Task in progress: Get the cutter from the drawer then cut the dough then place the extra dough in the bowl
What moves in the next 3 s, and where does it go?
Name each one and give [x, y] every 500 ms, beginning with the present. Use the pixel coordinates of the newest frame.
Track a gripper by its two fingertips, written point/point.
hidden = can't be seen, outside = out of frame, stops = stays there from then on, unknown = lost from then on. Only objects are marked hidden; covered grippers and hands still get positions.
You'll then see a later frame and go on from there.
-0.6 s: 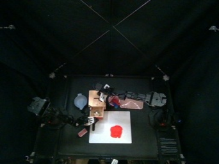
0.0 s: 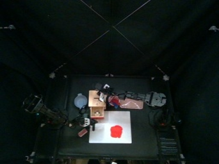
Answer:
metal dough cutter: [97, 114] [97, 114] [97, 114] hidden hidden hidden [111, 118]
robot's left gripper: [95, 121]/[98, 121] [90, 114]/[91, 117] [88, 112]/[89, 114] [88, 111]/[89, 114] [88, 111]/[89, 113] [87, 110]/[89, 113] [87, 109]/[89, 111]
robot's right gripper: [96, 96]/[96, 96] [96, 104]/[97, 102] [97, 113]/[97, 107] [97, 116]/[97, 110] [96, 115]/[96, 111] [106, 112]/[106, 108] [111, 119]/[111, 116]

